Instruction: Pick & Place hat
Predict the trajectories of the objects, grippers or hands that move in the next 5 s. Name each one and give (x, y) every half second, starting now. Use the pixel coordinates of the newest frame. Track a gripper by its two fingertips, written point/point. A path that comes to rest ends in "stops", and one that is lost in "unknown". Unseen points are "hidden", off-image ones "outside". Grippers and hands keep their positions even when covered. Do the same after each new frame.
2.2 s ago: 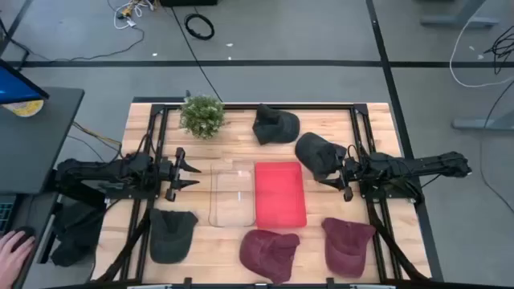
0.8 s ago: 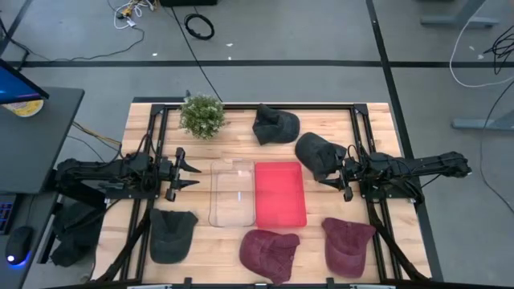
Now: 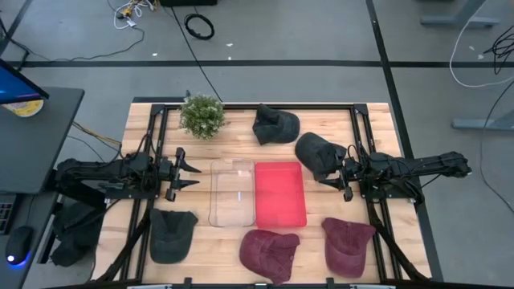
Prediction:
robot's right gripper: (319, 182)/(317, 173) (319, 182)/(317, 173) (319, 181)/(317, 173) (336, 168)/(333, 158) (387, 136)/(387, 126) (396, 133)/(397, 123) (335, 136)/(338, 127) (321, 147)/(323, 138) (321, 149)/(322, 141) (320, 154)/(320, 146) (320, 153)/(320, 145)

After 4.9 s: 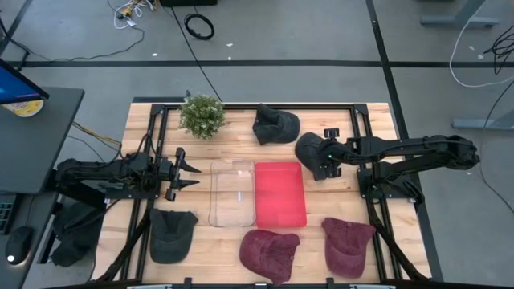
dark gray cap: (319, 155) (319, 155) (319, 155) (317, 154) (315, 152) (306, 161) (296, 171) (286, 182) (279, 197) (278, 195) (280, 190)
robot's right gripper: (321, 154)/(320, 146) (321, 152)/(320, 144) (320, 151)/(319, 146) (318, 153)/(318, 147) (316, 149)/(316, 148) (316, 139)/(316, 139) (306, 148)/(306, 148) (295, 174)/(295, 174) (287, 193)/(287, 193) (284, 190)/(284, 190) (283, 188)/(283, 187)

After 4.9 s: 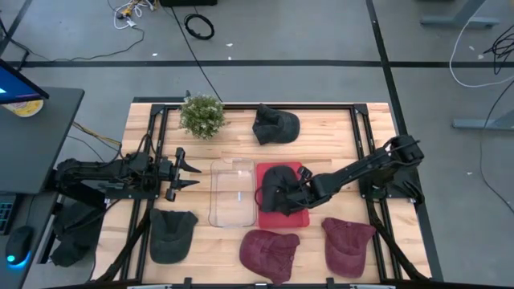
dark gray cap: (275, 125) (275, 125) (275, 125) (275, 125) (275, 125) (275, 125) (274, 126) (276, 122) (286, 118) (290, 135) (290, 153)
robot's right gripper: (283, 188)/(283, 187) (273, 190)/(275, 185) (271, 175)/(275, 163) (278, 152)/(280, 140) (278, 141)/(277, 130) (278, 133)/(277, 122) (278, 134)/(276, 125) (278, 126)/(278, 125) (287, 116)/(287, 116) (292, 135)/(292, 135) (289, 155)/(289, 155)

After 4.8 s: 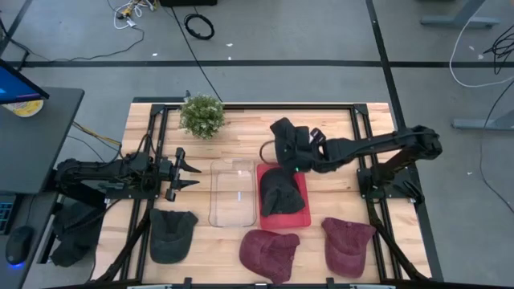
dark gray cap: (293, 146) (286, 164) (282, 180) (285, 189) (289, 191) (286, 191) (280, 190) (277, 189) stops
robot's right gripper: (291, 146)/(291, 146) (285, 166)/(285, 166) (281, 179)/(281, 179) (284, 187)/(284, 187) (284, 191)/(284, 191) (278, 193)/(278, 193) (271, 190)/(271, 189) (267, 190)/(269, 188) (266, 191)/(270, 187) (266, 189)/(270, 185) (273, 207)/(276, 202)

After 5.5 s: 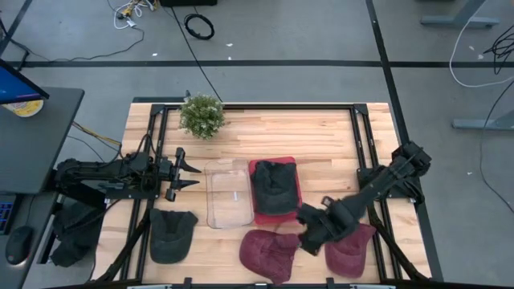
maroon cap: (347, 246) (347, 246) (347, 246) (347, 246) (346, 247) (345, 247) (336, 245) (318, 237) (276, 211) (255, 200) (234, 189)
robot's right gripper: (311, 231)/(314, 225) (331, 250)/(335, 243) (342, 254)/(349, 243) (341, 258)/(347, 247) (341, 257)/(347, 246) (340, 256)/(346, 246) (341, 253)/(342, 252) (316, 245)/(316, 245) (273, 212)/(273, 212) (243, 193)/(243, 193) (237, 196)/(237, 196)

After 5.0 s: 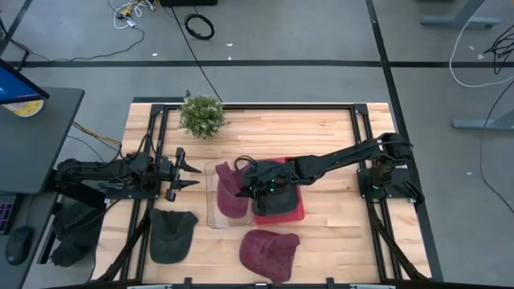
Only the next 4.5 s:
maroon cap: (234, 189) (234, 193) (230, 199) stops
robot's right gripper: (237, 196)/(237, 196) (237, 198)/(237, 197) (236, 200)/(236, 195) (235, 198)/(235, 190) (232, 195)/(232, 188) (236, 196)/(236, 189) (244, 203)/(244, 196) (258, 232)/(256, 226) (269, 250)/(266, 244) (265, 257)/(263, 251)

